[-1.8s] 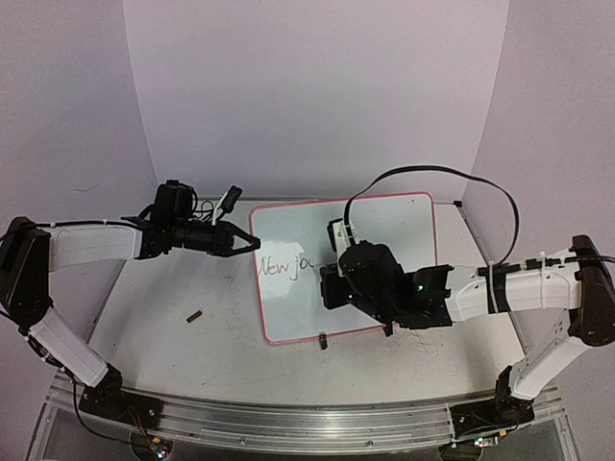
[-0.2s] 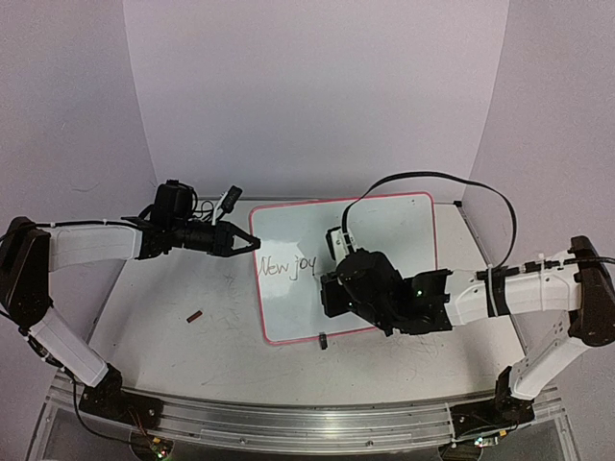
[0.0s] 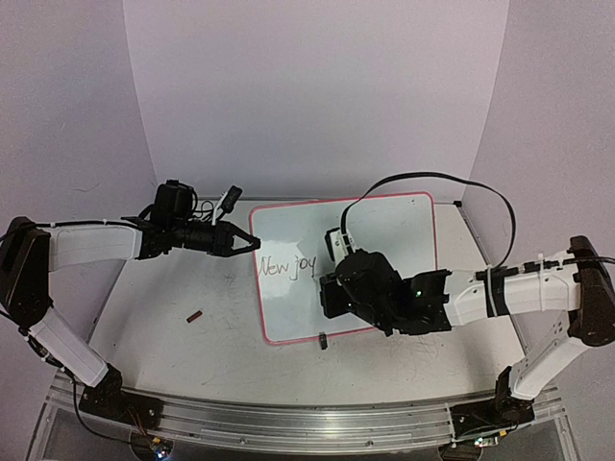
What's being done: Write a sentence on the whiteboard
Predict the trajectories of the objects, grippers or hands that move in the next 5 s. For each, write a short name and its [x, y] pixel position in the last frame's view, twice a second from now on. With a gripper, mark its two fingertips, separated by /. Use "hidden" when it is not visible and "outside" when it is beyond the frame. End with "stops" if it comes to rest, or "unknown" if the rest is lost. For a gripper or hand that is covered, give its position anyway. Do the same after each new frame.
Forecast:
whiteboard marker: [319, 277] [325, 267] [324, 264] [324, 262] [324, 259] [324, 259] [323, 260] [323, 260] [325, 262] stops
robot's right gripper: [323, 280]/[326, 279] [331, 265]/[334, 264] [332, 264]/[334, 263] [332, 264]/[334, 264] [328, 263]/[331, 262] [328, 263]/[331, 263] [328, 263]/[330, 263] [327, 264]/[330, 263] [328, 266]/[331, 265] [331, 267]/[333, 267] [333, 270]/[336, 269]

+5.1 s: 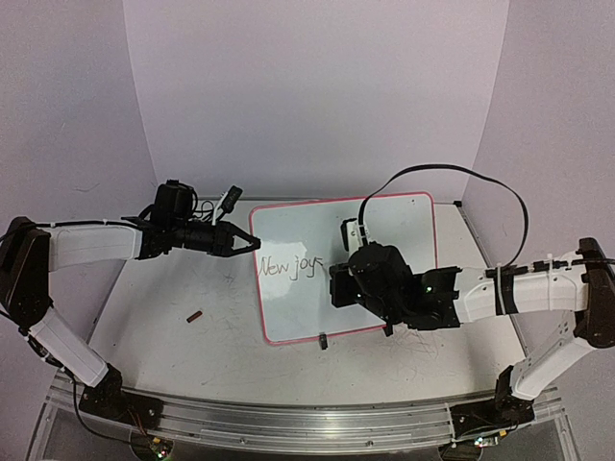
whiteboard marker: [329, 266] [324, 266] [337, 252] [337, 256] [339, 248] [338, 249] [339, 257] [340, 265] [336, 255] stops
robot's right gripper: [333, 270]/[335, 269] [328, 270]/[330, 269] [345, 253]/[347, 252] [340, 261]/[343, 260] [343, 252]/[346, 252] [343, 253]/[346, 252] [342, 259]/[344, 259] [346, 269]/[348, 268] [340, 259]/[343, 259] stops

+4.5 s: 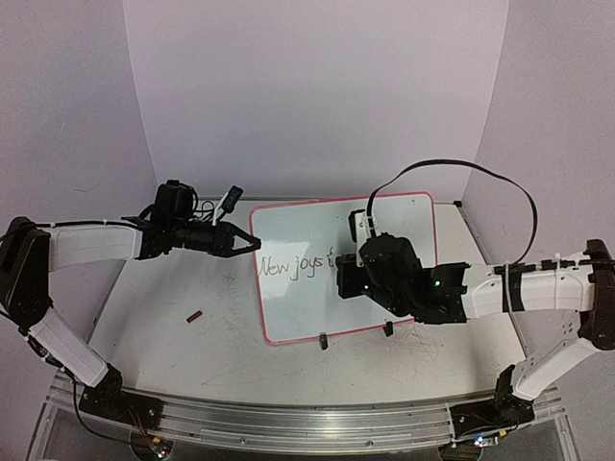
whiteboard marker: [334, 256] [339, 257] [343, 258] [347, 259] [344, 263] [345, 260] [346, 245] [345, 241] [346, 247] [345, 257] [344, 264]
robot's right gripper: [338, 261]/[341, 260] [339, 260]/[341, 260] [361, 256]/[363, 256] [351, 264]/[354, 263] [347, 267]/[349, 267] [350, 265]/[352, 265] [350, 247]/[353, 247] [349, 246]/[352, 245] [350, 253]/[353, 253] [349, 261]/[352, 261] [348, 268]/[351, 268]

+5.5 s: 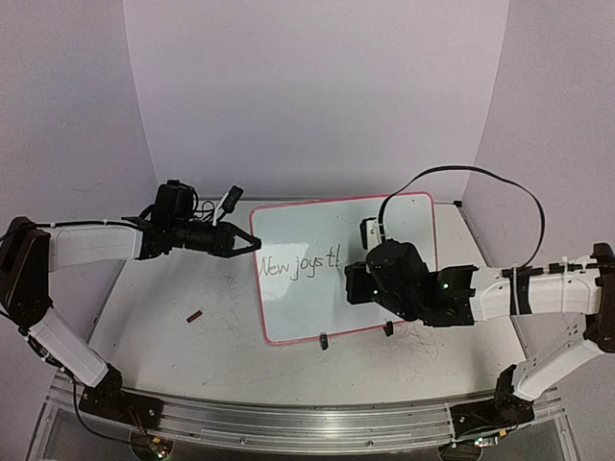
whiteboard marker: [344, 265] [344, 261] [344, 257] [346, 257] [349, 261] [366, 250] [362, 252] [360, 253] [360, 254] [360, 255] [354, 259]
robot's right gripper: [348, 270]/[351, 269] [348, 264]/[350, 264] [350, 260]/[353, 260] [352, 261]/[354, 261] [353, 266]/[356, 266] [371, 250]/[374, 250] [365, 254]/[367, 254] [364, 256]/[367, 256] [365, 258]/[367, 258] [366, 258]/[368, 257] [358, 264]/[360, 264]

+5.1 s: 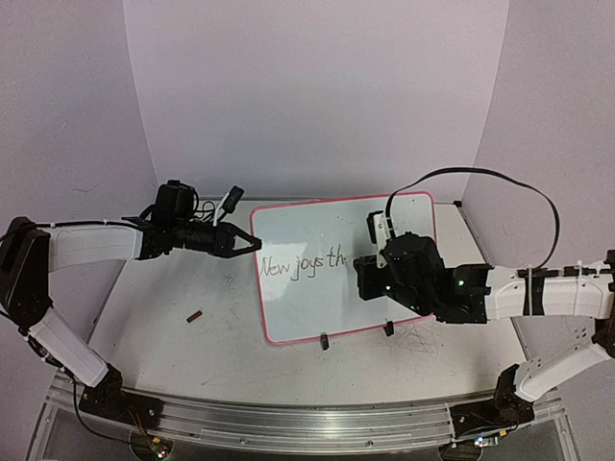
whiteboard marker: [353, 259] [352, 255] [352, 256] [353, 259] [356, 259] [355, 256] [352, 258] [355, 261] [359, 263] [373, 254] [371, 258]
robot's right gripper: [356, 263]/[359, 262] [356, 259]/[358, 258] [355, 261]/[358, 261] [355, 263]/[358, 263] [361, 263]/[364, 263] [360, 259]/[362, 259] [357, 262]/[359, 262] [357, 265]/[360, 265] [365, 268]/[367, 268] [378, 257]/[381, 257] [374, 263]/[377, 263]

